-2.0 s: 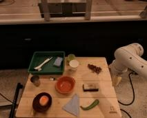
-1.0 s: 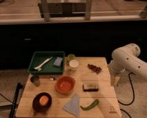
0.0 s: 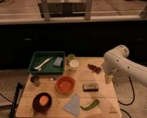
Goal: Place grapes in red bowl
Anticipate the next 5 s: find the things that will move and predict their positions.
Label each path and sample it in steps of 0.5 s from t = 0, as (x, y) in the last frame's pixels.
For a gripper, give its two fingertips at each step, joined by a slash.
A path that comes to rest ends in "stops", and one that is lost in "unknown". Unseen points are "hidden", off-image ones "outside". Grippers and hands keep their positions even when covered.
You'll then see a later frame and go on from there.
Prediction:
robot's right gripper: (107, 83)/(102, 67) (106, 82)/(100, 66) (104, 80)/(99, 65) (104, 78)/(98, 64) (104, 76)/(98, 62) (104, 75)/(98, 61) (103, 75)/(98, 61) (103, 75)/(98, 62) (103, 75)/(98, 62) (103, 75)/(98, 63) (103, 76)/(98, 63)

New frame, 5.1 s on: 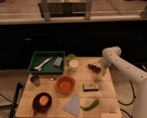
robot's right gripper: (103, 76)/(98, 64) (103, 76)/(99, 64) (102, 77)/(99, 65) (102, 77)/(99, 65) (102, 78)/(99, 66) (102, 78)/(99, 66) (103, 78)/(100, 67) stops

